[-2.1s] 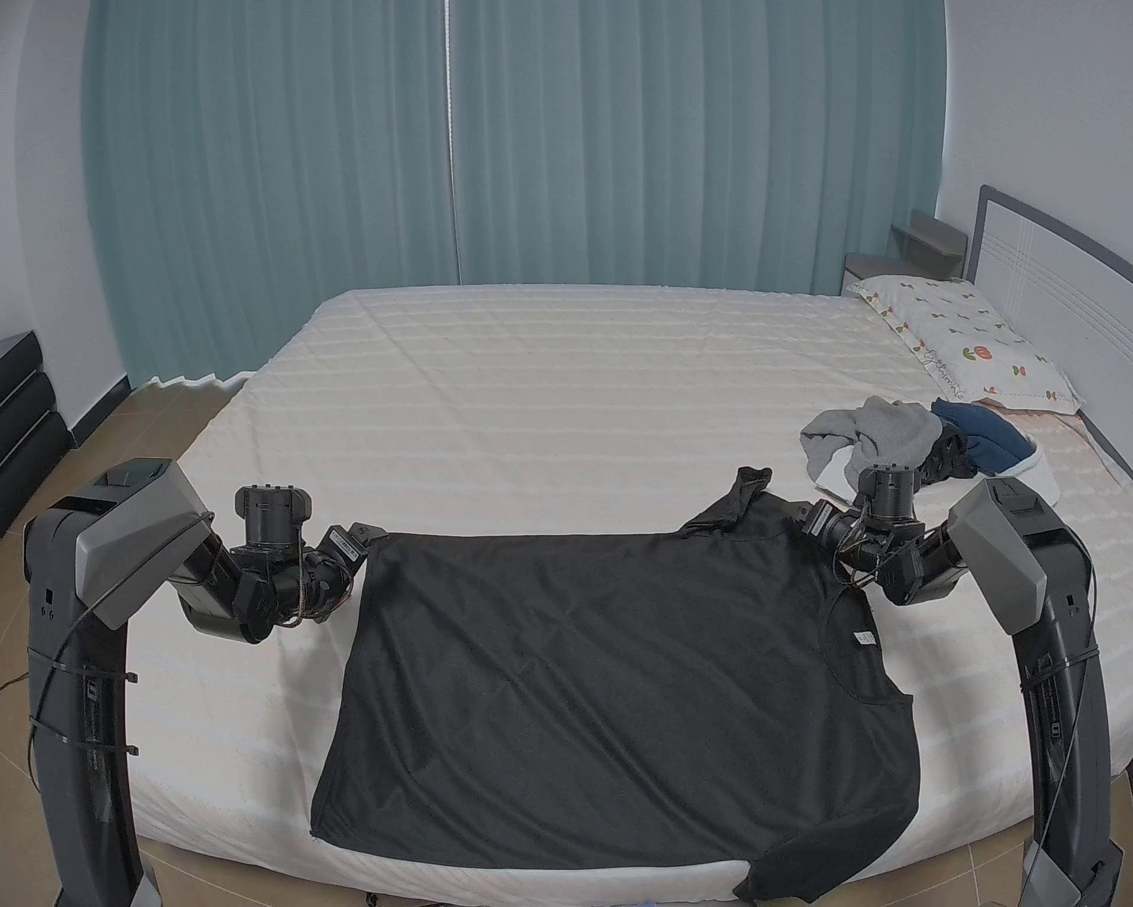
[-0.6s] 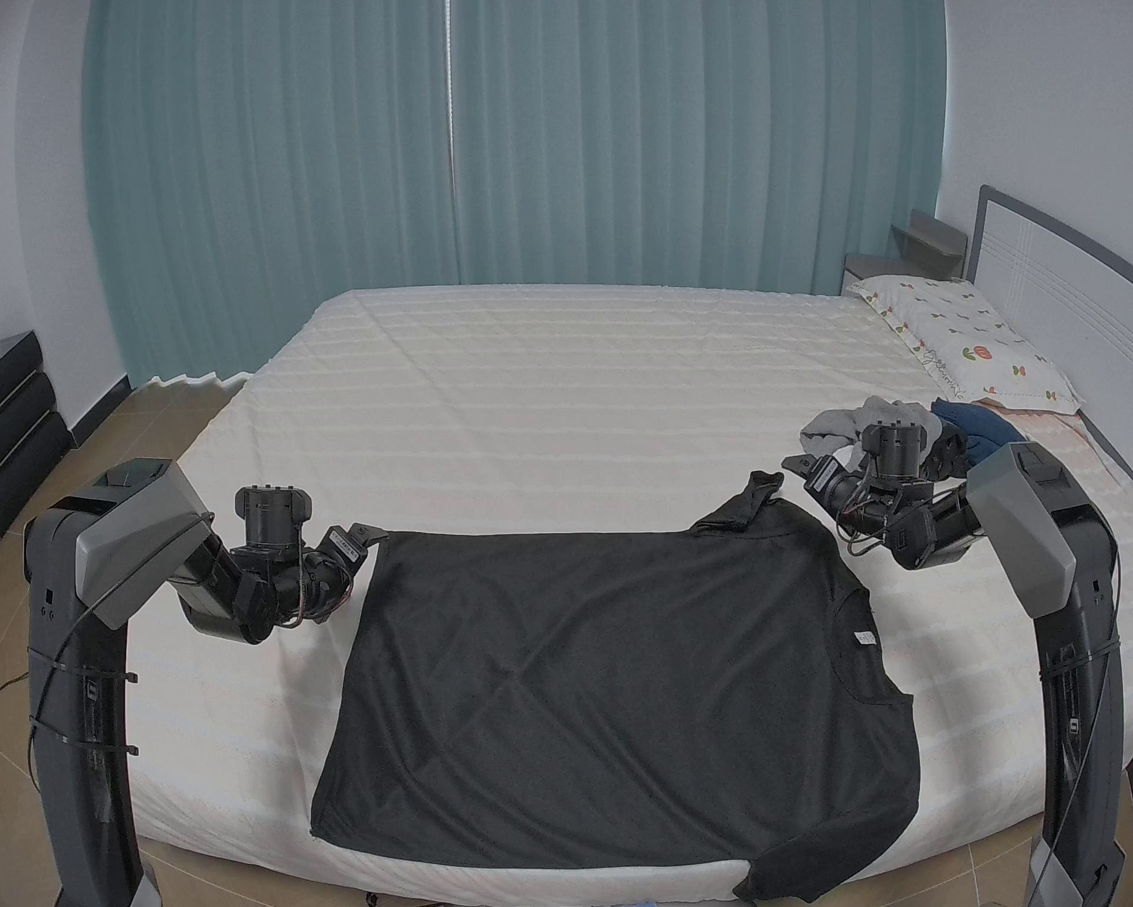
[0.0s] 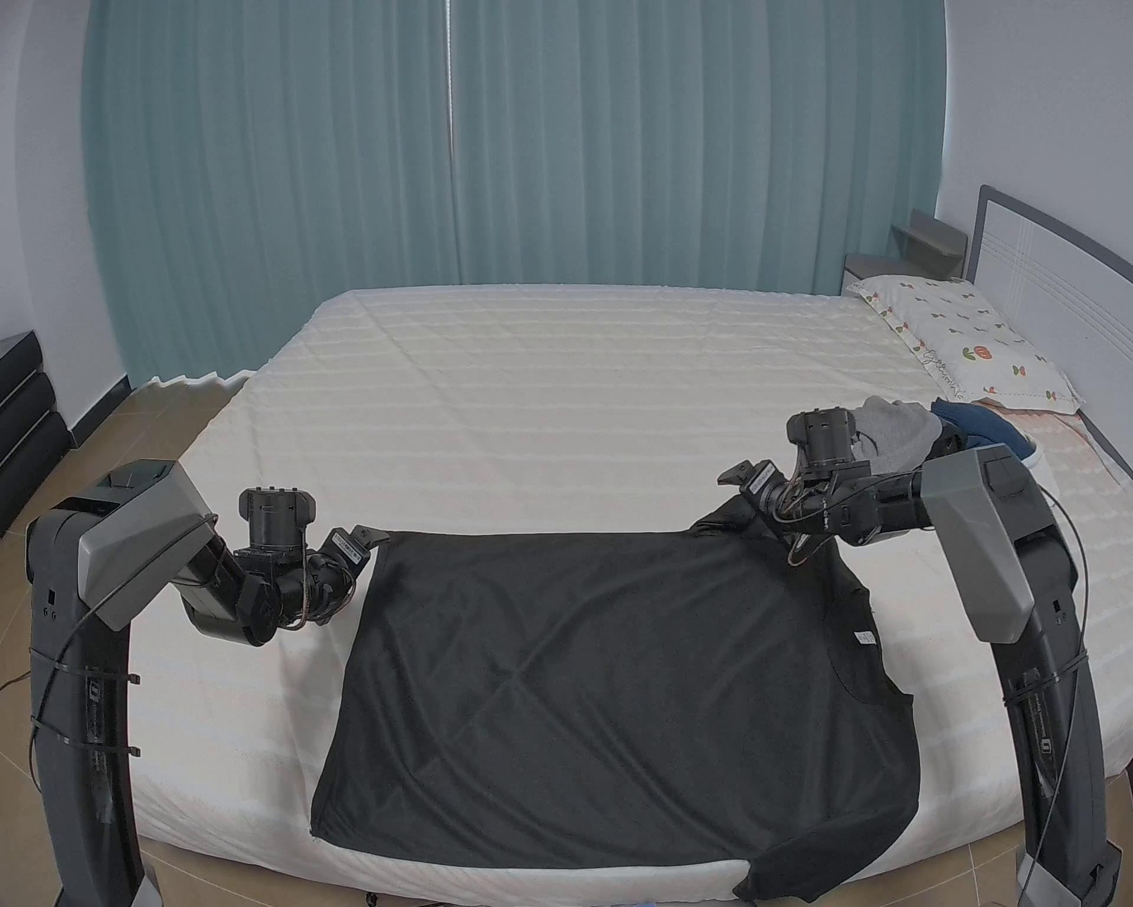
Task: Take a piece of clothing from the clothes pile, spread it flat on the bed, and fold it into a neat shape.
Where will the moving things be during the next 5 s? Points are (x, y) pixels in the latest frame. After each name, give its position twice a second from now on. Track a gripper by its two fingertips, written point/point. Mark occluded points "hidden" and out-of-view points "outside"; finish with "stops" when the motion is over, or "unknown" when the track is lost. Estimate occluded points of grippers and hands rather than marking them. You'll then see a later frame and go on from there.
robot's left gripper: (348, 595)/(385, 540) (348, 596)/(386, 541) (348, 595)/(386, 541) (348, 595)/(385, 540) (348, 595)/(386, 540) (360, 551)/(397, 497) (370, 550)/(412, 503) (384, 530)/(387, 527) (367, 521)/(370, 518) stops
robot's right gripper: (724, 480)/(766, 530) (713, 457)/(746, 508) (712, 452)/(752, 495) (723, 465)/(762, 507) (738, 489)/(782, 530) (800, 473)/(840, 518) (834, 473)/(870, 519) (828, 482)/(865, 527) (810, 493)/(848, 536) (786, 504)/(825, 535) (813, 503)/(816, 505)

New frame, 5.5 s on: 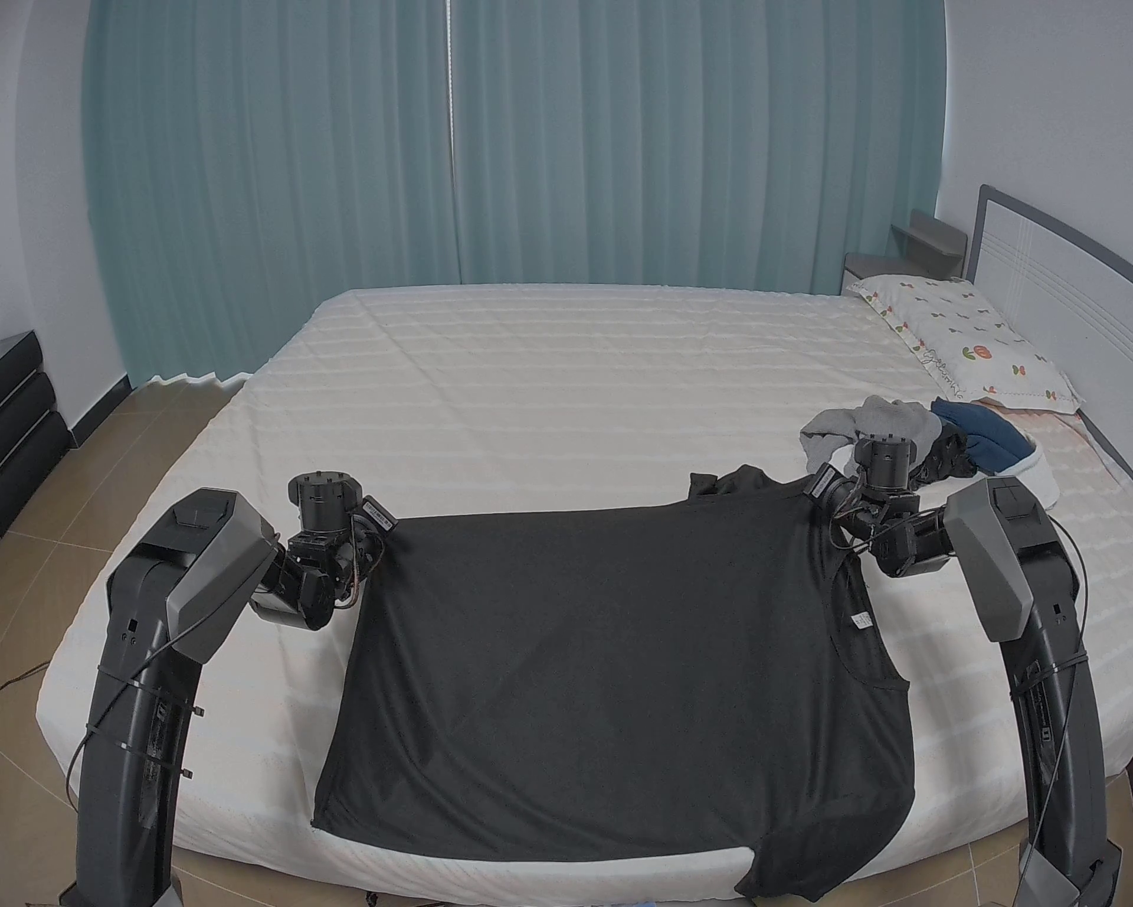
black T-shirt: (632, 680) (632, 680) (632, 682) (631, 680) (630, 676) (628, 642) (628, 634) stops
robot's left gripper: (370, 523)/(373, 520) (372, 525)/(375, 521) (351, 553)/(392, 506) (329, 575)/(374, 525) (323, 669)/(374, 615) (335, 720)/(389, 668) (313, 752)/(367, 710) (327, 758)/(385, 719) (339, 758)/(390, 726) (349, 758)/(353, 756) (330, 739)/(334, 736)
robot's right gripper: (822, 476)/(824, 478) (817, 488)/(820, 490) (802, 492)/(846, 527) (849, 539)/(895, 580) (887, 627)/(929, 671) (891, 655)/(931, 696) (888, 666)/(927, 707) (887, 669)/(926, 709) (886, 670)/(925, 710) (884, 683)/(927, 718) (876, 704)/(923, 732)

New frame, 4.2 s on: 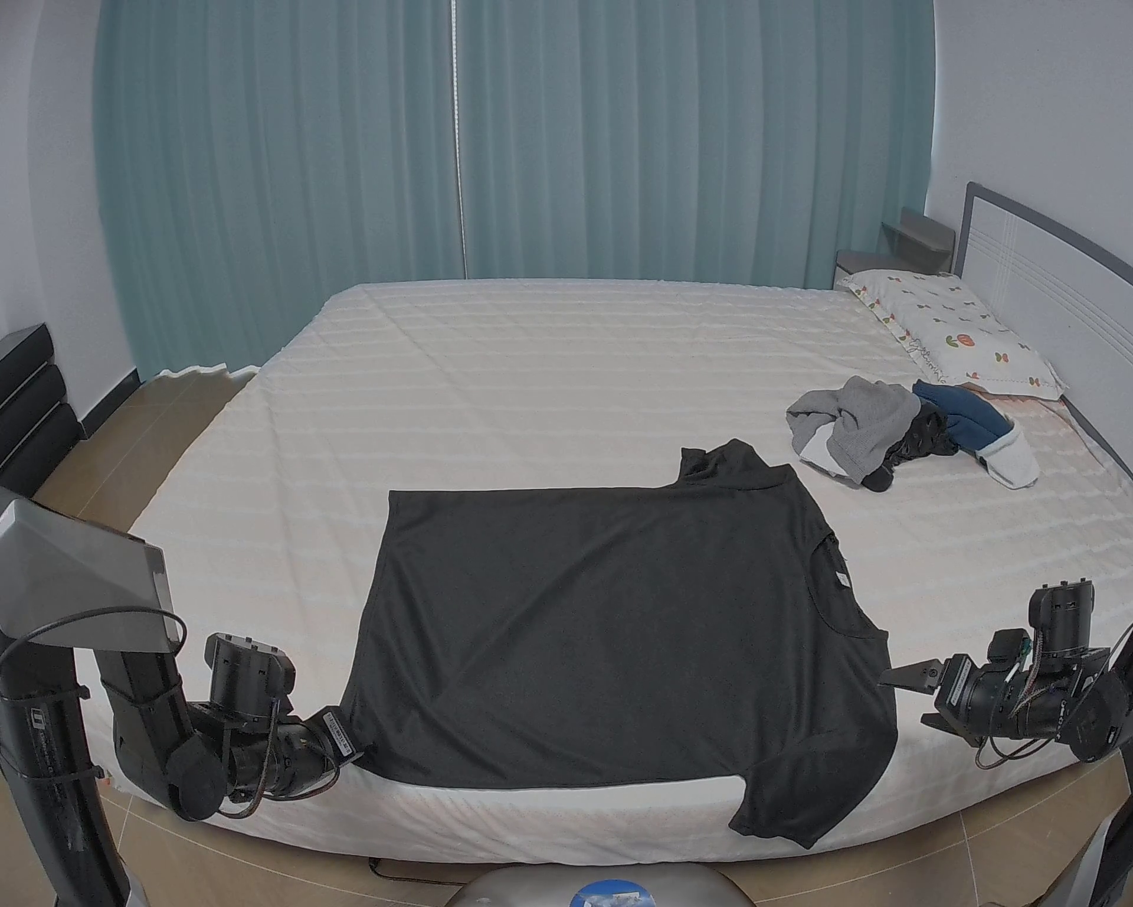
robot's left gripper: (353, 751)/(364, 744) (340, 751)/(344, 749) (326, 733)/(329, 730) (325, 732)/(329, 729) (326, 732)/(330, 729) (326, 732)/(330, 729) (327, 735)/(331, 732) (328, 737)/(331, 734) (329, 738)/(332, 735) (328, 739)/(332, 736) (324, 748)/(328, 745)
robot's right gripper: (886, 671)/(926, 710) (877, 702)/(922, 730) (879, 693)/(925, 723) (863, 679)/(907, 708) (875, 672)/(877, 674) (859, 631)/(864, 635) (858, 643)/(902, 675) (851, 702)/(897, 717) (819, 736)/(870, 745) (856, 743)/(859, 743) (890, 747)/(892, 747)

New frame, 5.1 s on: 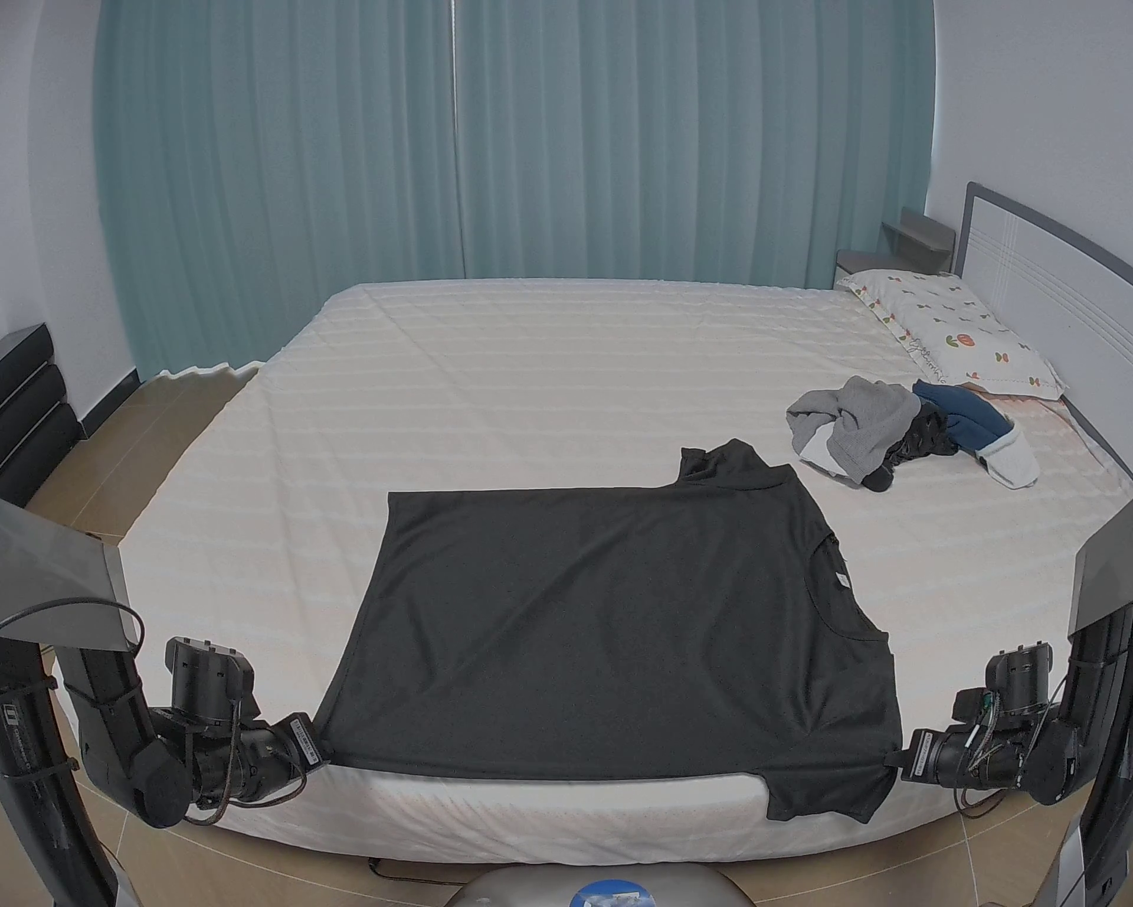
black T-shirt: (625, 632) (626, 665) (628, 696) (628, 703) (625, 647) (623, 645) (621, 648) (619, 648) (618, 648) (611, 650) (600, 654)
robot's left gripper: (320, 753)/(325, 751) (303, 792)/(308, 792) (287, 820)/(292, 820) (289, 818)/(294, 818) (289, 727)/(294, 725) (296, 705)/(301, 703) (320, 692)/(325, 690) (329, 690)/(333, 687) (304, 700)/(361, 655) (311, 692)/(357, 632) (315, 690)/(362, 631)
robot's right gripper: (895, 755)/(897, 756) (931, 771)/(935, 772) (947, 796)/(950, 795) (954, 789)/(957, 789) (952, 686)/(955, 686) (940, 682)/(943, 683) (909, 660)/(912, 661) (874, 647)/(878, 649) (852, 620)/(900, 653) (867, 619)/(898, 677) (866, 636)/(897, 694)

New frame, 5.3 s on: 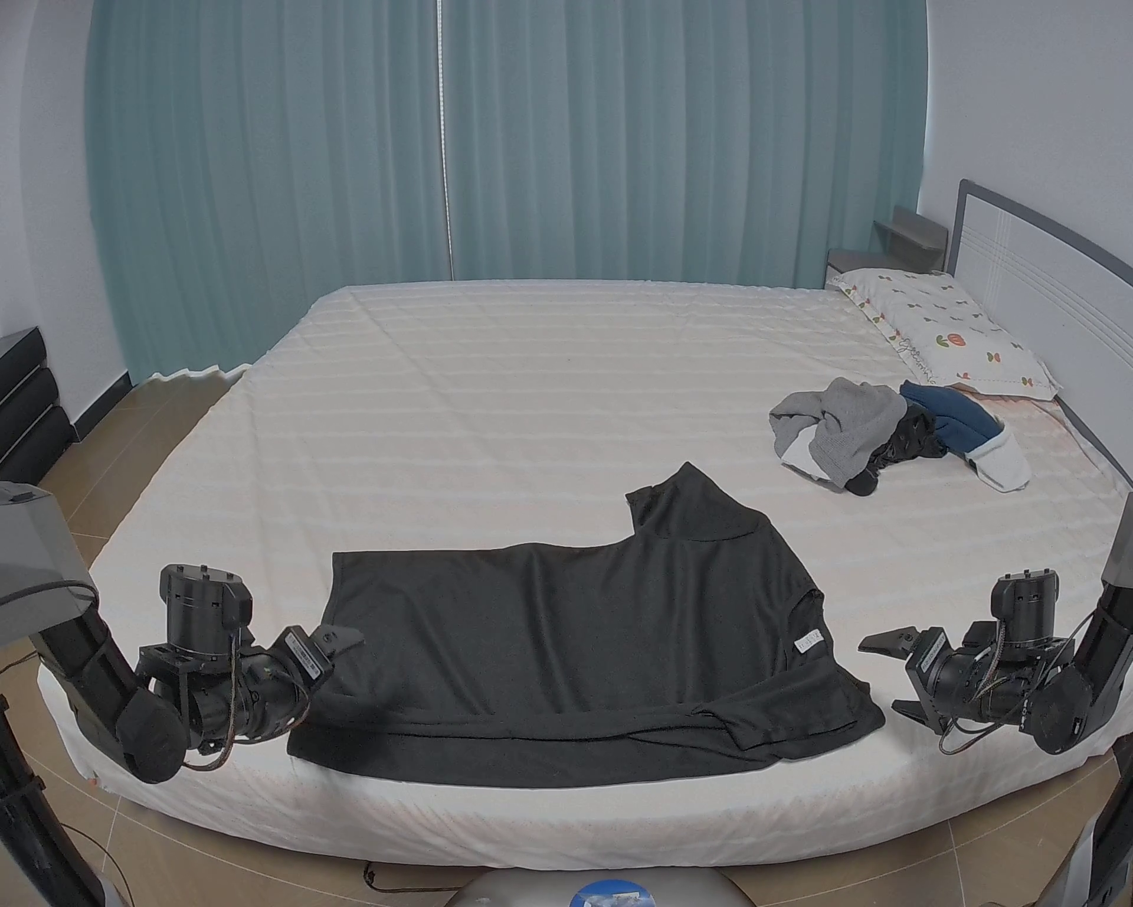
robot's left gripper: (309, 707)/(364, 654) (333, 752)/(397, 708) (341, 712)/(399, 664) (323, 667)/(370, 607) (294, 650)/(335, 589) (301, 697)/(351, 648) (320, 678)/(323, 675) (311, 672)/(314, 670) stops
robot's right gripper: (866, 638)/(897, 696) (863, 644)/(895, 702) (858, 650)/(891, 706) (856, 651)/(889, 708) (855, 654)/(889, 710) (854, 656)/(887, 711) (855, 646)/(887, 700) (828, 646)/(873, 685) (797, 634)/(847, 669) (822, 661)/(827, 664) (850, 627)/(853, 629)

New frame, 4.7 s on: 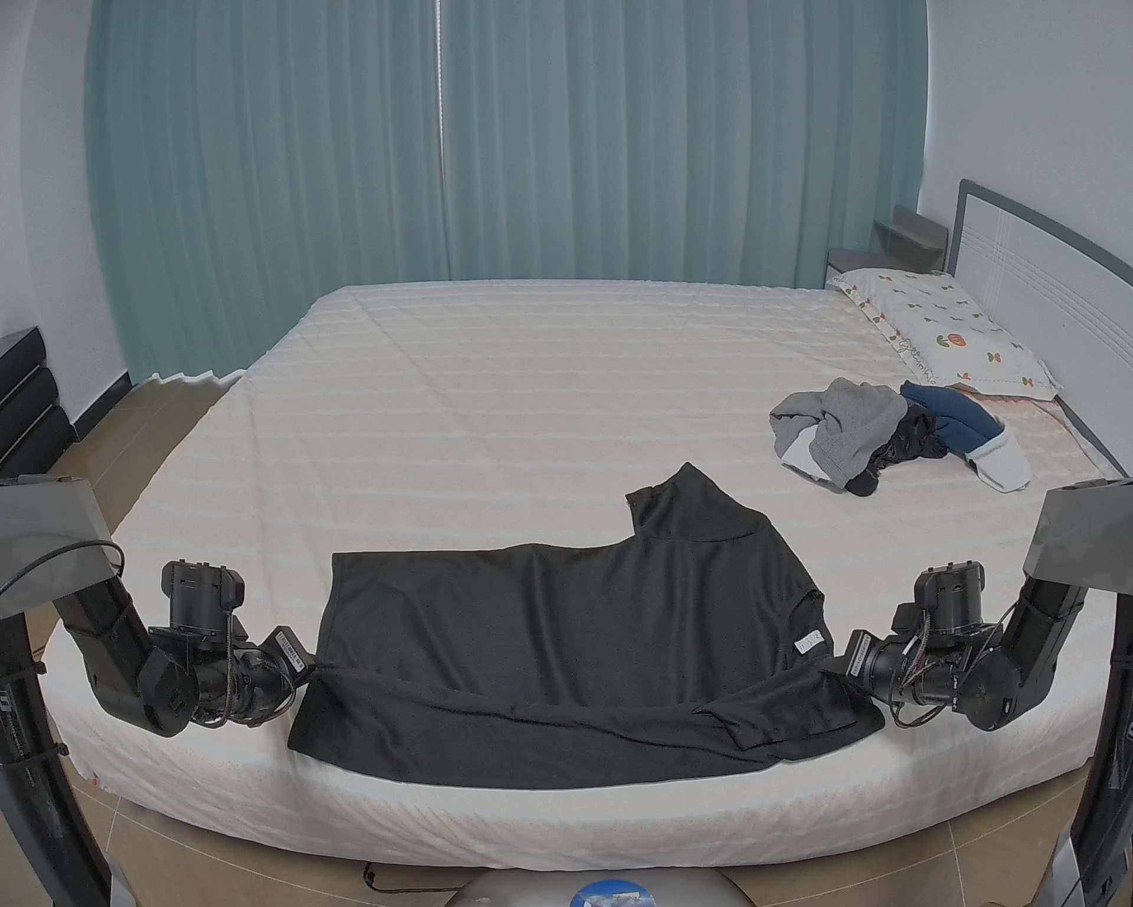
robot's left gripper: (312, 675)/(315, 672) (304, 674)/(307, 671) (295, 673)/(298, 670) (303, 674)/(306, 671) (298, 689)/(325, 665) (295, 703)/(340, 650) (290, 709)/(328, 650) stops
robot's right gripper: (830, 654)/(833, 655) (858, 615)/(860, 617) (867, 612)/(869, 614) (861, 613)/(863, 615) (838, 628)/(852, 639) (838, 621)/(879, 664) (815, 658)/(851, 714) (783, 651)/(818, 710) (776, 635)/(810, 694) (799, 672)/(801, 675) (807, 682)/(809, 685)

